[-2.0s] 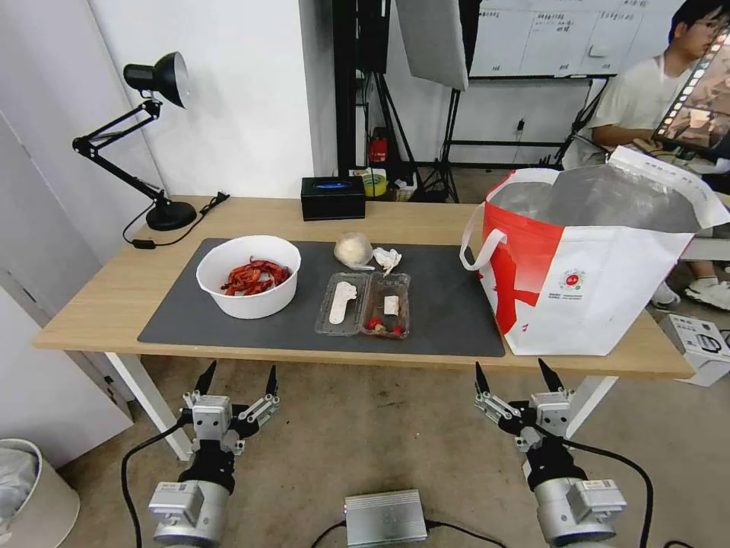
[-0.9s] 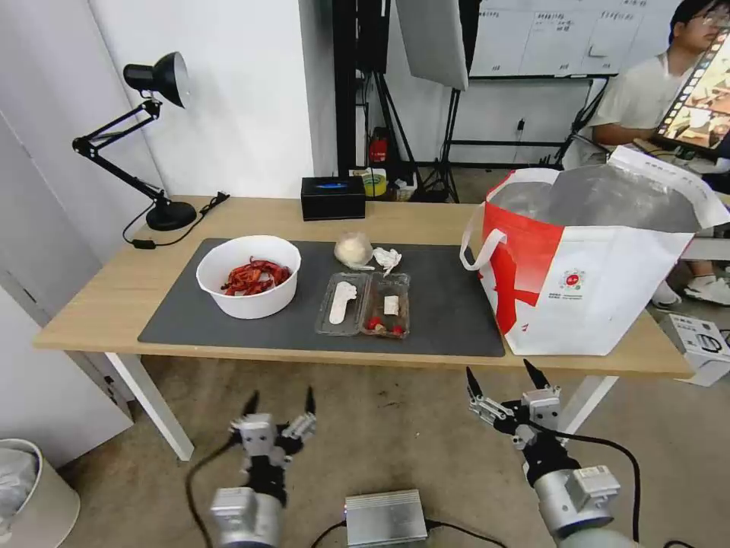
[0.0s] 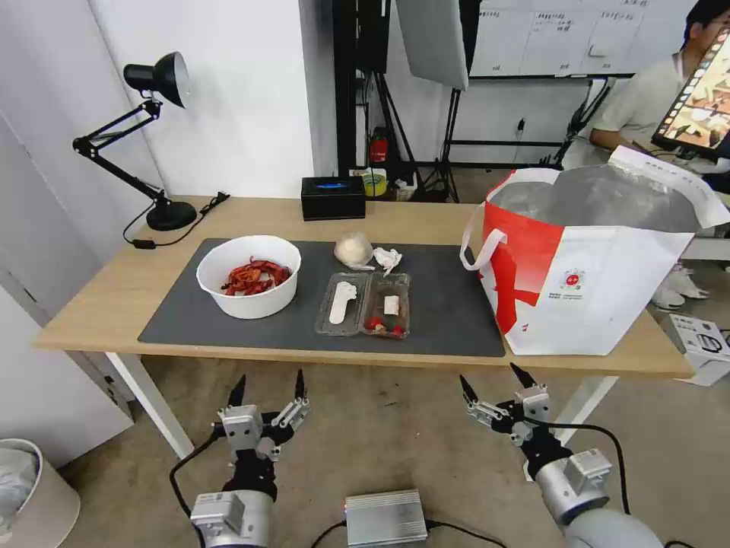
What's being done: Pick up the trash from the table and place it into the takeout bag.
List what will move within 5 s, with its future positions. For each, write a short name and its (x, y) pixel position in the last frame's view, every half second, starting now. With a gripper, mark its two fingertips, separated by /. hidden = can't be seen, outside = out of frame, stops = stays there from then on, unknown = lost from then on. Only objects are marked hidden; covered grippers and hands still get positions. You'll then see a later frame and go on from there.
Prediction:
robot's left gripper: (241, 378)/(300, 370) (237, 372)/(296, 364) (248, 370)/(304, 362) (299, 362)/(336, 336) (321, 365)/(354, 334) (336, 343)/(368, 312) (347, 346)/(379, 316) (350, 348)/(381, 318) (352, 343)/(383, 313) (349, 338)/(379, 308) (345, 339)/(374, 308)
robot's right gripper: (513, 365)/(462, 378) (512, 361)/(461, 373) (505, 357)/(455, 372) (505, 352)/(455, 368) (508, 350)/(457, 365) (511, 350)/(460, 364) (515, 349)/(464, 363) stops

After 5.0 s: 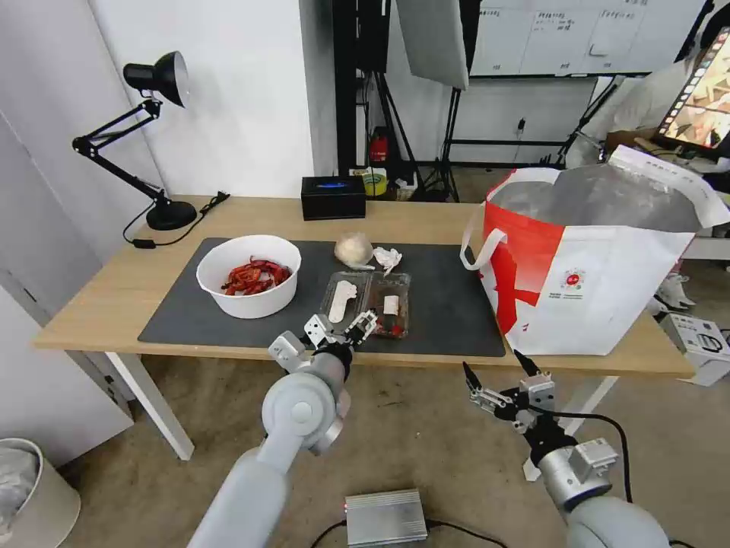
clear plastic clamshell container: (364, 304) (364, 304) (364, 304) (364, 301) (364, 298) (366, 297) (368, 296) (372, 294) (378, 292) (385, 298) (387, 302)
robot's left gripper: (345, 339)/(374, 308) (343, 339)/(372, 308) (344, 335)/(372, 303) (341, 331)/(368, 299) (336, 327)/(363, 294) (334, 319)/(360, 286) (337, 314)/(363, 281) (340, 312)/(367, 280) (348, 307)/(376, 276) (364, 310)/(394, 280) (378, 312)/(409, 281)

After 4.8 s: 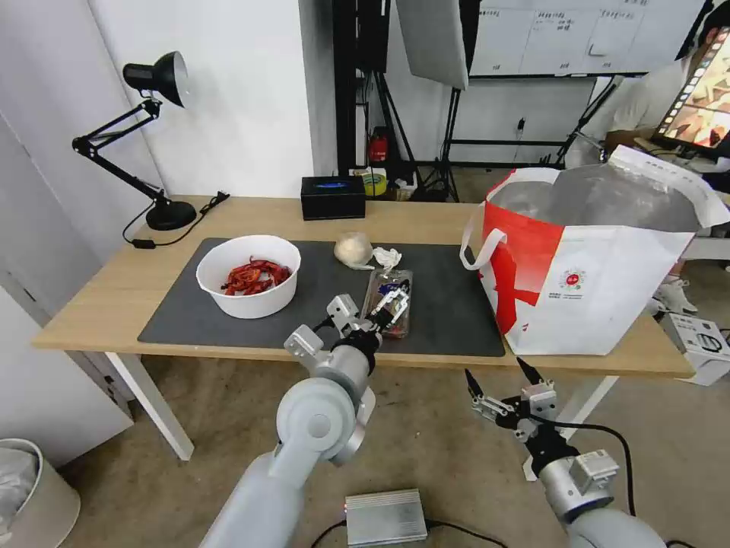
robot's left gripper: (376, 311)/(407, 280) (369, 302)/(403, 278) (373, 276)/(392, 278) (383, 303)/(383, 303) (393, 298)/(393, 298) (395, 306)/(395, 306) (392, 308)/(392, 308) (389, 307)/(389, 307) stops
robot's right gripper: (519, 361)/(468, 372) (518, 358)/(466, 370) (522, 352)/(469, 364) (524, 340)/(472, 349) (523, 337)/(473, 344) (511, 326)/(468, 325) (493, 304)/(460, 294) (467, 298)/(441, 278) (450, 292)/(423, 268) (433, 298)/(406, 273) (425, 298)/(398, 272)

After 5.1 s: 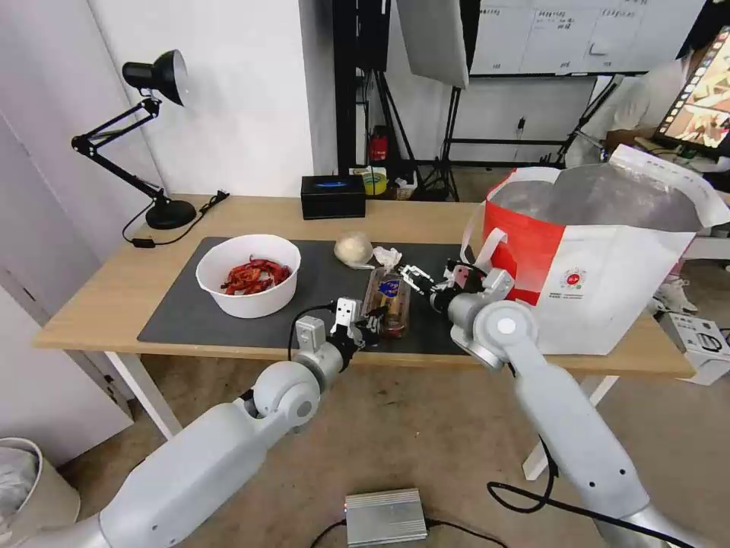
robot's left gripper: (385, 307)/(385, 307) (385, 307)/(385, 307) (381, 307)/(382, 307) (381, 306)/(381, 306) (382, 306)/(382, 306) (384, 306)/(384, 306) (385, 307)/(385, 307) (385, 308)/(385, 308) (385, 307)/(385, 307) (383, 305)/(383, 305) (367, 301)/(368, 301)
robot's right gripper: (424, 296)/(397, 270) (420, 293)/(393, 267) (416, 294)/(389, 268) (412, 295)/(386, 269) (409, 297)/(383, 271) (407, 298)/(380, 272) (404, 297)/(378, 271) (400, 297)/(376, 274) (393, 293)/(383, 283) (391, 289)/(390, 289) (393, 288)/(393, 288)

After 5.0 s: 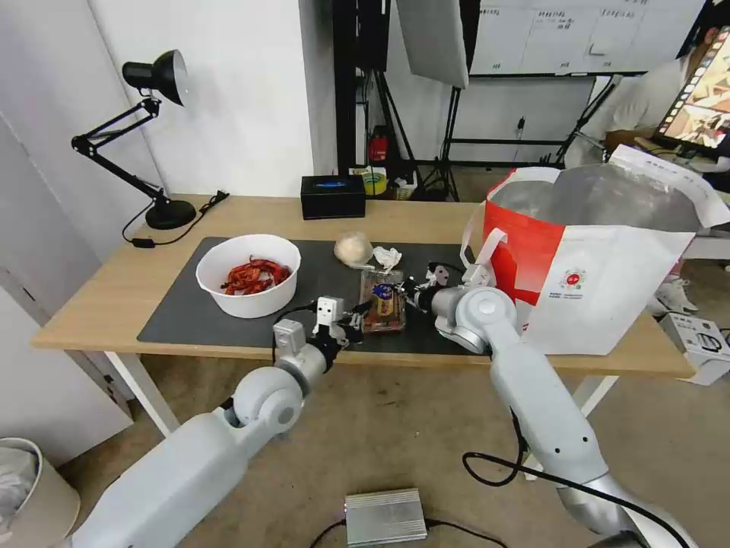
clear plastic clamshell container: (382, 301) (382, 303) (388, 297) (396, 268) (431, 228) (469, 185) (525, 147) (565, 150) (565, 165) (563, 175) hidden
robot's left gripper: (368, 301)/(369, 301) (340, 295)/(340, 295) (313, 301)/(326, 302) (290, 310)/(327, 312) (281, 316)/(326, 318) (279, 319)/(325, 320) (281, 321)/(325, 322) stops
robot's right gripper: (393, 288)/(393, 288) (394, 290)/(393, 290) (398, 278)/(398, 278) (409, 245)/(409, 244) (450, 204)/(450, 204) (496, 152)/(495, 152) (548, 117)/(548, 117) (595, 129)/(594, 129) (596, 144)/(595, 144) (587, 156)/(587, 156) (588, 167)/(578, 160)

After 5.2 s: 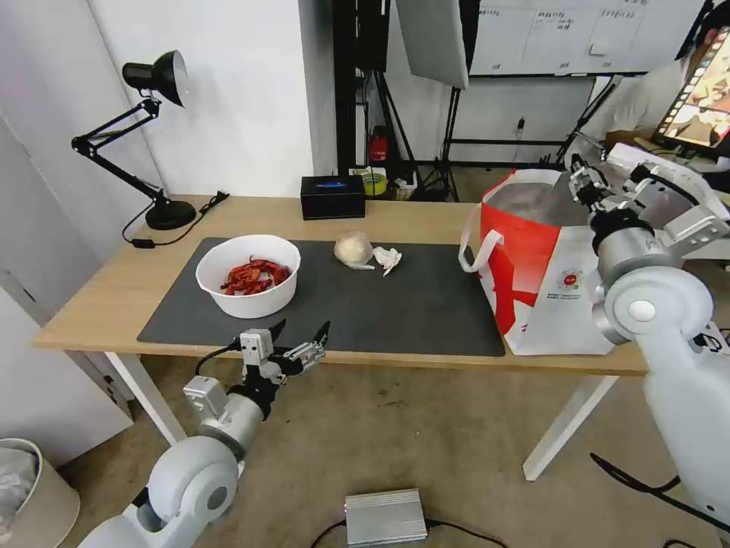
robot's left gripper: (282, 321)/(328, 322) (278, 319)/(324, 320) (272, 313)/(318, 314) (259, 308)/(307, 312) (235, 320)/(285, 326) (229, 333)/(279, 340) (220, 344)/(270, 352) (218, 344)/(269, 351) (219, 345)/(270, 352) (212, 350)/(264, 355) (213, 350)/(264, 354)
robot's right gripper: (593, 170)/(574, 155) (600, 180)/(562, 150) (542, 171)/(503, 154) (504, 263)/(458, 268) (490, 310)/(444, 320) (495, 335)/(449, 344) (496, 348)/(450, 357) (494, 343)/(447, 351) (464, 291)/(422, 294) (435, 262)/(394, 261) (421, 255)/(381, 251)

